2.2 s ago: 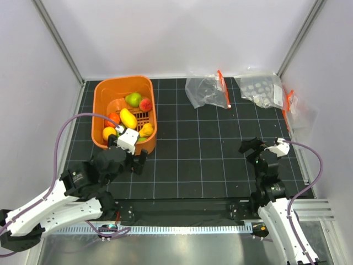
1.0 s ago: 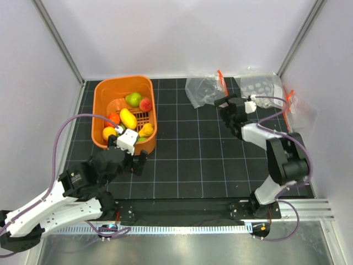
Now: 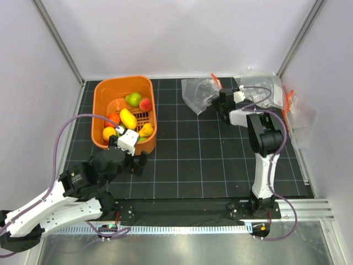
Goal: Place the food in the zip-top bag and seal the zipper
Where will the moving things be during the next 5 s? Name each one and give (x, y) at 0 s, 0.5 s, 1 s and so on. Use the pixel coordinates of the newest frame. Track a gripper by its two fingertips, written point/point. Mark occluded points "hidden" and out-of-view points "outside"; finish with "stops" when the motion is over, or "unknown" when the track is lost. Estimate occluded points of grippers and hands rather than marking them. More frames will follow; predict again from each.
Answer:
clear zip-top bag with orange zipper: (202, 94) (204, 119) (206, 144) (196, 143) (188, 140) (187, 139) (189, 138) (190, 143) (195, 152) (198, 155) (199, 155)
robot's left gripper: (128, 149)/(147, 159) (129, 149)/(148, 160) (136, 145)/(156, 151) (159, 135)/(179, 135) (170, 129)/(186, 122) (179, 126)/(184, 123) (183, 125)/(183, 125) (173, 140)/(173, 140) (175, 139)/(175, 139) (161, 141)/(164, 141) (140, 151)/(152, 151)
robot's right gripper: (213, 100)/(213, 100) (209, 131)/(209, 131) (221, 147)/(221, 147) (209, 142)/(209, 142) (200, 141)/(200, 141) (199, 142)/(199, 142) (196, 149)/(202, 144) (196, 151)/(208, 142) (181, 149)/(199, 137) (185, 159)/(200, 151) (177, 164)/(191, 158)

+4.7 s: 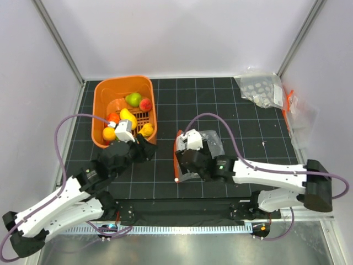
robot's left gripper: (148, 146)/(157, 145) (137, 153)/(151, 153) (136, 155)/(149, 156) (150, 158)/(167, 160) (166, 150)/(181, 151) (174, 149)/(186, 149) (183, 146)/(183, 146) (186, 146)/(186, 146) (187, 143)/(187, 143) (186, 145)/(186, 145) (183, 146)/(183, 146)
robot's right gripper: (183, 161)/(199, 154) (174, 163)/(186, 158) (177, 160)/(177, 159) (190, 152)/(190, 152) (194, 153)/(194, 153) (193, 155)/(193, 155) (190, 157)/(201, 154) (184, 152)/(193, 149) (187, 155)/(194, 152) (193, 145)/(200, 143) (200, 141)/(203, 140)

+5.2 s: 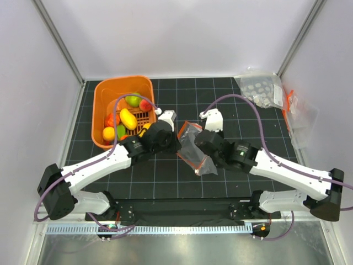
clear zip-top bag with orange zipper: (198, 149) (203, 149) (208, 151) (211, 152) (211, 149) (211, 148) (211, 149) (209, 149) (205, 149) (198, 149) (196, 150)
green pear: (133, 99) (133, 99) (133, 99) hidden (133, 99) (133, 99) (134, 99) (133, 101) (133, 105) (152, 120) (172, 140)
robot's left gripper: (180, 145)/(180, 145) (178, 146)/(179, 146) (172, 147)/(188, 150) (151, 134)/(171, 136) (119, 108)/(138, 103) (128, 104)/(143, 94) (131, 106)/(139, 92) (131, 105)/(136, 93) (128, 106)/(133, 94) (147, 116)/(155, 108) (172, 139)/(182, 137)
robot's right gripper: (208, 138)/(209, 138) (225, 137)/(225, 137) (222, 140)/(222, 140) (220, 141)/(221, 141) (221, 138)/(221, 138) (220, 137)/(220, 137) (220, 138)/(221, 138) (220, 138)/(221, 138) (213, 138)/(214, 138) (204, 139)/(205, 139) (198, 140)/(199, 140)

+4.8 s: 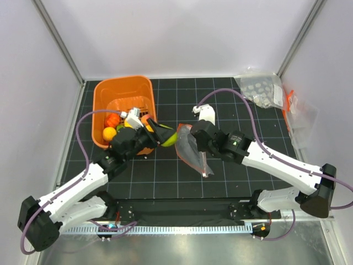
clear zip-top bag with orange zipper: (195, 150) (199, 150) (205, 150) (204, 152) (199, 154) (209, 158) (210, 157) (210, 157) (208, 159) (200, 158) (191, 157)
green pear: (168, 137) (181, 147) (191, 145) (191, 144) (192, 144) (195, 154) (209, 159) (215, 162) (214, 164) (203, 163) (188, 162)
robot's left gripper: (164, 134)/(173, 130) (178, 144)/(189, 144) (185, 143)/(198, 143) (185, 143)/(198, 143) (187, 142)/(199, 142) (190, 152)/(203, 153) (191, 151)/(209, 152) (178, 155)/(195, 156) (189, 157)/(189, 157) (182, 157)/(182, 157) (180, 154)/(180, 154)
robot's right gripper: (200, 139)/(201, 139) (196, 139)/(197, 139) (199, 137)/(200, 137) (201, 146)/(202, 146) (198, 145)/(199, 145) (206, 144)/(206, 145) (211, 146)/(211, 146) (212, 146)/(212, 146) (216, 149)/(216, 149) (215, 151)/(215, 151) (204, 150)/(204, 150)

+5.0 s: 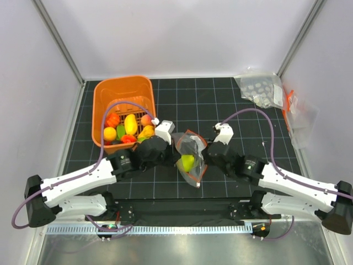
clear zip-top bag with orange zipper: (190, 157) (187, 162) (194, 162) (202, 162) (202, 161) (201, 161) (200, 161) (199, 161) (200, 162) (198, 161) (196, 158)
orange basket of toy food: (125, 116) (125, 116) (125, 116) (125, 116) (127, 116) (129, 125) (129, 132) stops
green pear: (187, 162) (186, 168) (194, 168) (204, 166) (202, 165) stops
small orange pumpkin: (113, 120) (113, 120) hidden (113, 120) (114, 119) (115, 127) (113, 136) (114, 136) (119, 129) (144, 124) (175, 137)
robot's left gripper: (180, 155)/(180, 155) (155, 153)/(173, 158) (125, 134)/(147, 134) (129, 105)/(146, 99) (134, 107)/(149, 101) (138, 117)/(143, 115) (122, 127)/(140, 120) (107, 133)/(126, 128) (115, 131)/(122, 128) (144, 122)/(151, 119) (169, 134)/(174, 132)

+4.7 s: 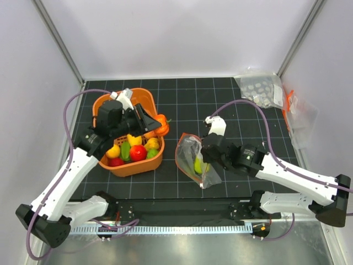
clear zip-top bag with orange zipper: (196, 161) (196, 156) (200, 157) (204, 158) (207, 160) (208, 161) stops
orange basket of toy food: (129, 132) (129, 132) (129, 132) (129, 132) (129, 132) (130, 133) (132, 135) (132, 135) (137, 139) (133, 138) (123, 133)
green pear: (201, 165) (201, 162) (206, 161) (208, 159) stops
small orange pumpkin: (159, 125) (186, 144) (196, 159) (203, 165) (207, 166) stops
robot's left gripper: (155, 126)/(160, 124) (179, 143)/(184, 142) (183, 154)/(196, 153) (164, 133)/(184, 133) (124, 132)/(145, 130) (130, 156)/(149, 155) (137, 138)/(157, 141) (142, 155)/(158, 166) (159, 157)/(160, 157) (181, 126)/(182, 126) (168, 131)/(169, 131)
robot's right gripper: (202, 151)/(203, 150) (197, 146)/(198, 146) (205, 146)/(205, 146) (210, 147)/(210, 147) (213, 149)/(214, 149) stops

